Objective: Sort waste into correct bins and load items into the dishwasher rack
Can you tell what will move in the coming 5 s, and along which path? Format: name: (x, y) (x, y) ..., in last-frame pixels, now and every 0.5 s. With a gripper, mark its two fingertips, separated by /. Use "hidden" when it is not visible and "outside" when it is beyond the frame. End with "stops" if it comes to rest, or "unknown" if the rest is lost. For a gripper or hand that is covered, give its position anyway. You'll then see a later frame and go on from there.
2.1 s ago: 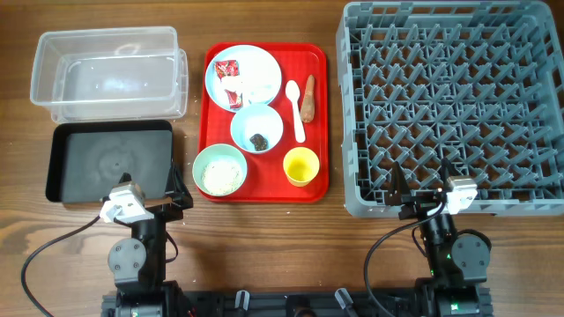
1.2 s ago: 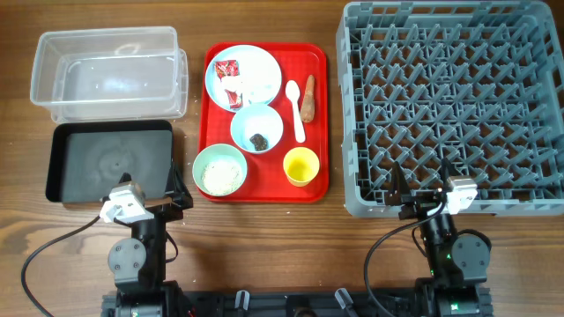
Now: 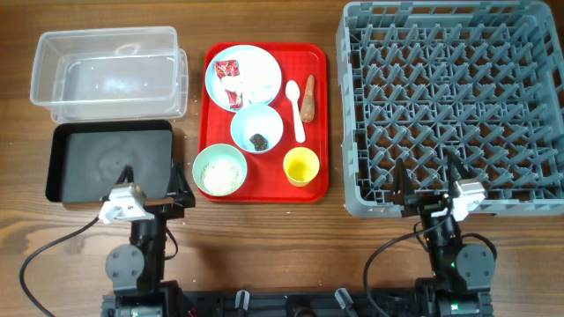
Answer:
red wrapper: (229, 84) (229, 84) (229, 84) (229, 85) (229, 85) hidden (159, 28) (111, 86) (107, 83) (100, 85) (100, 85)
crumpled white napkin: (247, 88) (247, 88) (247, 88) (248, 88) (251, 87) (254, 85) (179, 33) (135, 86) (131, 93) stops
robot's left gripper: (131, 166)/(176, 160) (130, 126)/(179, 123) (196, 51)/(239, 48) (225, 79)/(262, 79) (228, 83)/(264, 86) (246, 85)/(246, 85) (165, 26)/(165, 26) (101, 61)/(139, 41) (119, 47)/(159, 33) (239, 92)/(271, 94) (272, 122)/(292, 125)
robot's right gripper: (399, 159)/(446, 152) (400, 139)/(450, 130) (388, 117)/(434, 113) (380, 120)/(421, 123) (378, 121)/(419, 125) (378, 121)/(419, 125) (378, 121)/(418, 125) (378, 121)/(418, 125) (378, 121)/(418, 125) (377, 121)/(417, 126) (375, 124)/(415, 129)

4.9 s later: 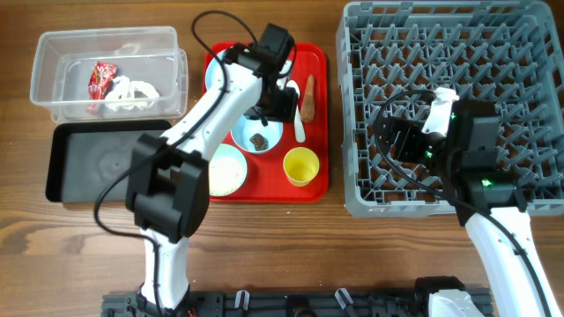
light blue bowl: (256, 129) (258, 129) (260, 125) (236, 119) (161, 121) (96, 139) (85, 135) (89, 132) (91, 127) (128, 124) (189, 121)
brown food scrap: (258, 142) (260, 141) (263, 137) (236, 129) (162, 129) (104, 149) hidden hidden (82, 190) stops
robot's left gripper: (269, 117)/(292, 119) (283, 128)/(292, 129) (285, 131)/(286, 131) (285, 117)/(285, 117) (175, 101)/(175, 101) (133, 123)/(133, 123) (93, 112)/(93, 112) (78, 110)/(78, 110) (75, 105)/(75, 104) (100, 76)/(100, 76) (256, 80)/(256, 80)

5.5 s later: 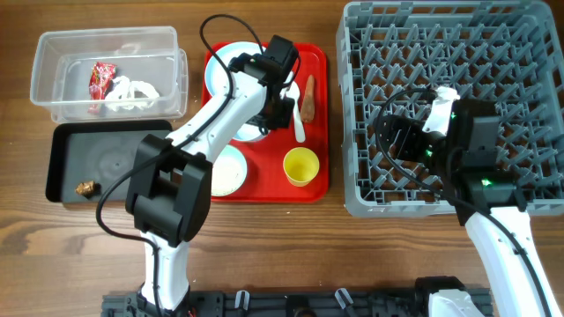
mint green bowl: (219, 171) (219, 171) (219, 171) (219, 173) (166, 147) (112, 136) (103, 129) (122, 134) (159, 145) (196, 157) (226, 169)
white rice: (220, 177) (220, 177) (220, 178) (220, 180) (164, 153) (107, 145) (105, 159) (104, 165) stops
robot's left gripper: (272, 123)/(274, 123) (247, 127)/(271, 128) (235, 169)/(257, 169) (244, 176)/(245, 176) (217, 135)/(217, 135) (116, 115)/(116, 115) (88, 112)/(88, 112) (84, 110)/(84, 110) (105, 110)/(105, 110) (215, 140)/(215, 140) (255, 170)/(255, 170)

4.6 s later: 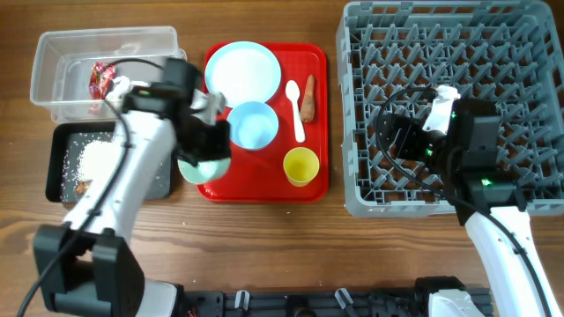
mint green bowl: (204, 159) (232, 172) stops
yellow cup: (300, 166) (300, 166) (300, 166) (300, 166) (300, 160) (296, 128) (292, 96) (297, 93) (304, 95) (325, 91) (356, 84)
robot's left gripper: (228, 153)/(228, 153) (253, 172)/(258, 173) (264, 141)/(286, 144) (283, 157)/(299, 161) (283, 158)/(290, 160) (288, 157)/(288, 157) (274, 90)/(274, 90) (282, 94)/(282, 94) (291, 100)/(291, 100) stops
robot's right gripper: (376, 120)/(414, 127) (376, 120)/(414, 127) (374, 122)/(412, 129) (372, 123)/(410, 130) (372, 122)/(410, 129) (372, 120)/(408, 126) (345, 95)/(366, 80) (311, 118)/(312, 90) (302, 117)/(303, 93) (303, 109)/(305, 91) (357, 92)/(359, 79)

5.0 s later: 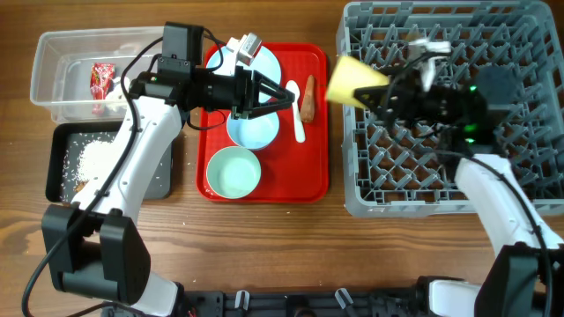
yellow cup: (356, 84) (385, 98) (411, 152) (405, 178) (401, 181) stops
robot's left gripper: (290, 102)/(293, 98) (243, 123)/(258, 117) (205, 126)/(225, 120) (205, 126)/(224, 120) (204, 126)/(225, 119) (215, 101)/(239, 97) (290, 71)/(314, 78) (298, 93)/(321, 102) (303, 96)/(318, 102) (305, 101)/(317, 107) (306, 100)/(313, 103)
robot's right gripper: (357, 92)/(359, 79) (386, 96)/(402, 100) (403, 159)/(433, 167) (396, 170)/(425, 178) (395, 123)/(436, 134) (356, 73)/(395, 82) (417, 89)/(457, 107) stops

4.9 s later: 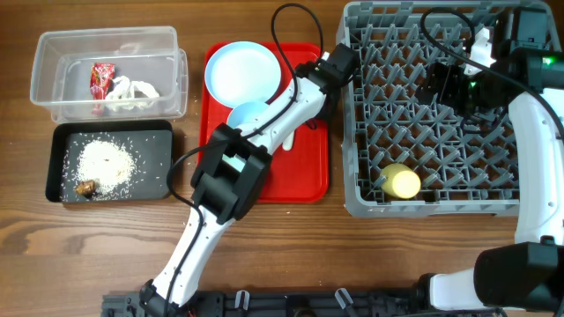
light blue bowl: (252, 125) (252, 125) (252, 125) (252, 125) (252, 125) (252, 125) hidden hidden hidden (395, 11) (390, 11)
mint green bowl: (234, 173) (234, 173) (234, 173) (234, 173) (234, 173) (234, 173) (231, 173) (226, 173) (221, 173) stops
carrot: hidden hidden (106, 121) (116, 147) (129, 172) stops
robot's left gripper: (306, 102)/(313, 105) (286, 85)/(292, 87) (120, 108)/(126, 103) (114, 155)/(116, 150) (121, 180)/(132, 154) (85, 150)/(101, 111) (66, 149)/(81, 98) stops
robot's right gripper: (417, 93)/(460, 108) (417, 92)/(460, 107) (418, 90)/(460, 105) (418, 90)/(460, 105) (409, 84)/(447, 97) (272, 78)/(309, 73) (261, 127)/(283, 128) (271, 132)/(271, 132) (402, 14)/(402, 14) outside (403, 4)/(403, 4)

